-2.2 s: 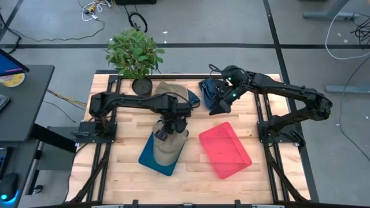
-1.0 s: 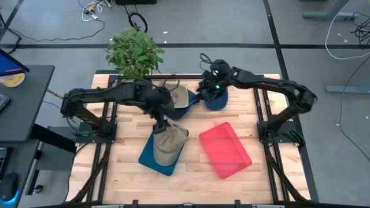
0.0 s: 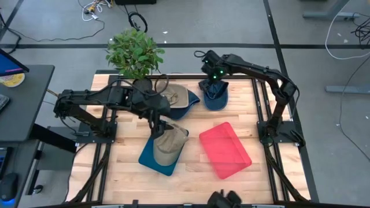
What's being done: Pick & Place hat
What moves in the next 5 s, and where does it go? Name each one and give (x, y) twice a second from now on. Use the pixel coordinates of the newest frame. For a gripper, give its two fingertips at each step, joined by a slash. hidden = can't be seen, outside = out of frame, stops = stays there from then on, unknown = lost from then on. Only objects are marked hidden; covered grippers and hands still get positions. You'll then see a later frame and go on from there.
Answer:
blue baseball cap: (214, 94) (213, 94) (213, 94) (213, 96) (219, 107) (224, 117) (215, 106) (206, 102) (202, 100) stops
robot's left gripper: (172, 117)/(174, 128) (174, 109)/(177, 120) (177, 100)/(181, 110) (178, 100)/(181, 111) (178, 96)/(181, 108) (178, 96)/(181, 107) (178, 94)/(181, 106) (187, 79)/(191, 90) (188, 78)/(192, 88) (187, 77)/(191, 87) (190, 84)/(190, 86)
robot's right gripper: (203, 89)/(210, 84) (222, 94)/(232, 92) (222, 101)/(228, 100) (224, 93)/(225, 93) (241, 93)/(242, 93) (242, 120)/(242, 120) (234, 109)/(234, 109) (231, 103)/(231, 103) (226, 102)/(226, 102) (226, 98)/(226, 98) (225, 98)/(225, 97)

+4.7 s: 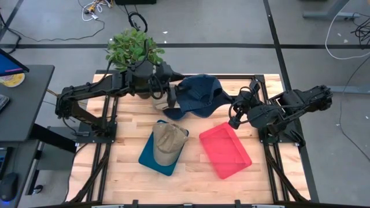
blue baseball cap: (199, 96) (200, 99) (188, 107) (176, 115) (173, 126) (172, 137) (171, 143) (171, 145) (172, 147) (180, 141) (198, 132)
robot's left gripper: (188, 78)/(191, 87) (190, 88)/(190, 88) (189, 106)/(189, 106) (178, 109)/(178, 110) (178, 119)/(177, 119) (175, 129)/(175, 129) (176, 129)/(176, 129) (176, 129)/(176, 129) (180, 126)/(179, 127) (186, 120)/(184, 121) (193, 107)/(184, 116)
robot's right gripper: (225, 98)/(225, 98) (224, 102)/(225, 100) (224, 115)/(228, 103) (221, 110)/(221, 91) (206, 116)/(203, 100) (196, 119)/(189, 106) (187, 125)/(178, 115) (187, 128)/(180, 123) (190, 129)/(190, 129) (201, 124)/(201, 124) (214, 121)/(214, 121)

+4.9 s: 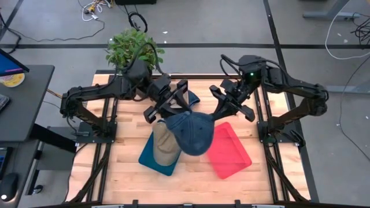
blue baseball cap: (191, 132) (223, 132) (227, 127) (221, 137) (219, 146) (219, 148) (218, 151) (216, 152) (215, 151) (216, 149) (216, 146)
robot's left gripper: (191, 111)/(184, 117) (196, 98)/(184, 111) (196, 94)/(185, 107) (196, 94)/(185, 107) (196, 93)/(186, 106) stops
robot's right gripper: (213, 121)/(213, 121) (223, 121)/(223, 121) (230, 119)/(230, 119) (227, 128)/(227, 128) (223, 139)/(223, 139) (223, 141)/(223, 141) (224, 143)/(224, 143) (223, 139)/(223, 139) (223, 138)/(223, 138) (224, 135)/(224, 135) (229, 131)/(229, 131)

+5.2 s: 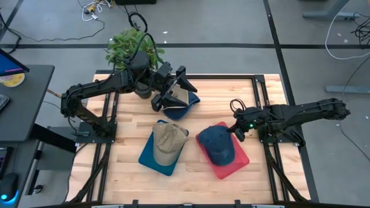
blue baseball cap: (180, 105) (180, 105) (180, 105) (180, 105) (180, 105) (180, 105) (180, 105) (180, 105) (180, 105) (186, 102) (195, 104)
beige baseball cap: (171, 96) (171, 96) (171, 96) (171, 96) (171, 96) (171, 96) (171, 96) (171, 96) (171, 96) (176, 95) (178, 97)
robot's right gripper: (228, 131)/(228, 131) (228, 138)/(229, 136) (225, 131)/(227, 125) (216, 107)/(220, 103) (202, 102)/(205, 96) (199, 103)/(201, 95) (196, 97)/(197, 88) (199, 106)/(199, 97) (198, 105)/(197, 100) (203, 96)/(203, 96) (210, 79)/(210, 78)

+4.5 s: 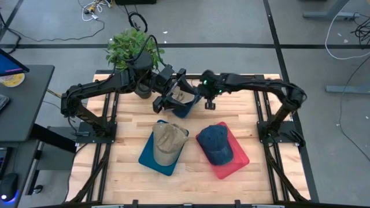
blue baseball cap: (186, 102) (195, 104) (205, 106) (215, 108) (212, 112) (209, 115) (210, 117) (202, 117) (190, 124) (181, 132) (173, 136)
beige baseball cap: (176, 95) (178, 97) (180, 99) stops
robot's left gripper: (197, 94)/(188, 107) (197, 95)/(188, 108) (197, 92)/(189, 105) (196, 94)/(187, 105) (198, 85)/(192, 97) (198, 96)/(189, 108) (202, 103)/(195, 113) (198, 111)/(198, 111) (193, 110)/(193, 110) (174, 119)/(174, 119) (174, 122)/(174, 122)
robot's right gripper: (203, 96)/(203, 96) (210, 79)/(210, 78) (227, 85)/(227, 85) (222, 90)/(222, 90) (216, 101)/(216, 101) (216, 101)/(216, 101) (214, 98)/(214, 98) (213, 96)/(211, 94) (226, 93)/(220, 81) (211, 97)/(202, 88) (189, 101)/(178, 97)

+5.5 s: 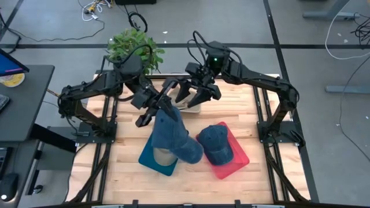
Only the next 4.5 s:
blue baseball cap: (174, 136) (182, 119) (185, 104) (184, 96) (182, 91) (180, 86) (179, 80) (179, 74) (182, 72) (184, 75)
robot's left gripper: (176, 122)/(176, 122) (184, 109)/(184, 109) (183, 90)/(183, 90) (181, 76)/(181, 76) (179, 70)/(179, 71) (179, 65)/(179, 65) (179, 59)/(179, 59) (177, 52)/(177, 52) (178, 51)/(178, 51) (180, 54)/(181, 56)
robot's right gripper: (189, 107)/(177, 102) (197, 108)/(186, 105) (208, 107)/(202, 99) (217, 99)/(211, 90) (217, 100)/(212, 91) (216, 99)/(210, 88) (215, 101)/(209, 90) (211, 97)/(205, 82) (202, 87)/(200, 71) (201, 79)/(200, 78)

